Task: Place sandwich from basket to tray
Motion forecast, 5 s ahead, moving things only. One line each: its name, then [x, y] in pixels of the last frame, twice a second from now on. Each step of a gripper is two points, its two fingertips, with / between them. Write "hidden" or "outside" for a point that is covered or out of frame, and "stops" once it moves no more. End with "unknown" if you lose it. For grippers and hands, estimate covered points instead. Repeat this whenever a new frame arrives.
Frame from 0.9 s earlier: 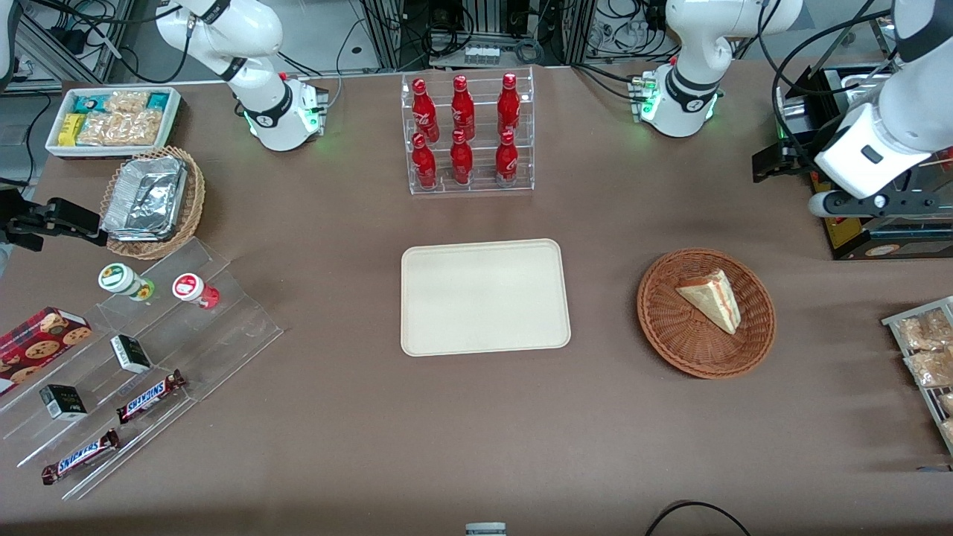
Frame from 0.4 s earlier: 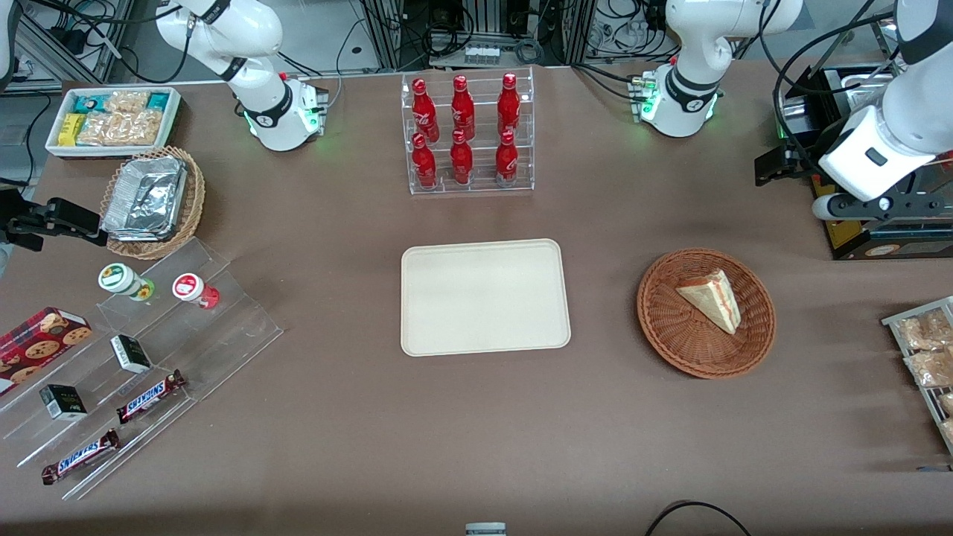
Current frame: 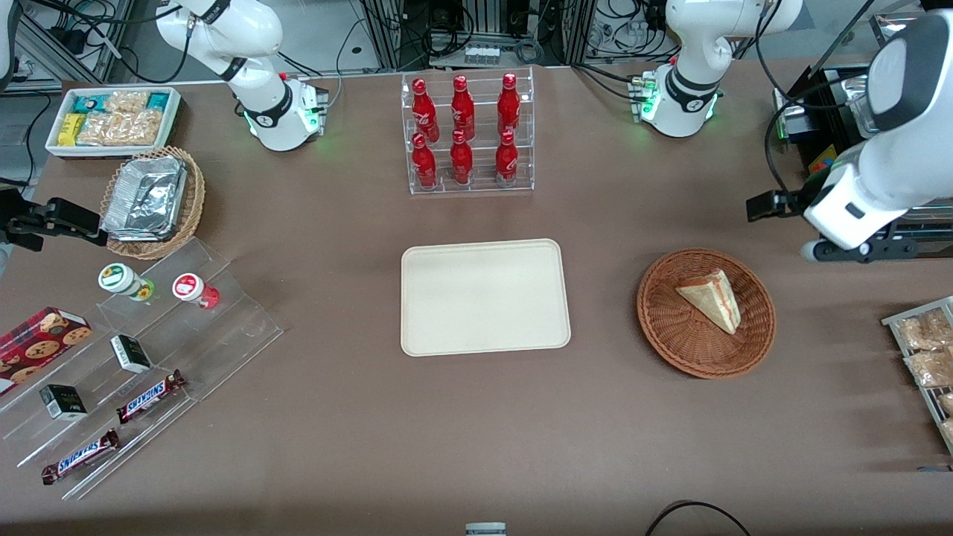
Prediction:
triangular sandwich: [712, 299] [712, 299] [712, 299] [712, 299] [712, 299] [712, 299] [712, 299] [693, 298] [653, 297] [613, 295] [538, 292]
gripper: [752, 216]/[806, 214] [737, 250]/[785, 245] [728, 267]/[772, 258] [722, 286]/[753, 260] [717, 296]/[744, 267] [708, 302]/[734, 274] [700, 302]/[726, 275] [705, 292]/[715, 281] [687, 279]/[693, 274] [607, 268]/[613, 265] [530, 262]/[537, 261]

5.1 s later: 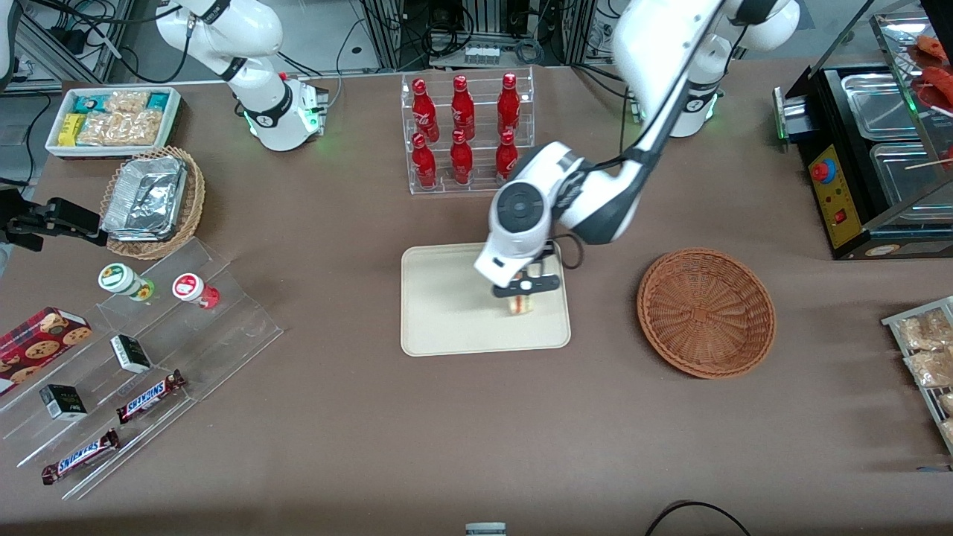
triangular sandwich: [518, 292] [492, 296] [489, 299] stops
gripper: [514, 263]/[521, 262] [484, 274]/[491, 273] [486, 281]/[493, 280] [490, 286]/[497, 285] [489, 287]/[496, 286] [484, 289]/[498, 286] [469, 291]/[509, 282] [485, 269]/[532, 260] [548, 282]/[598, 277] [604, 287]/[656, 284] [657, 257]/[710, 259]

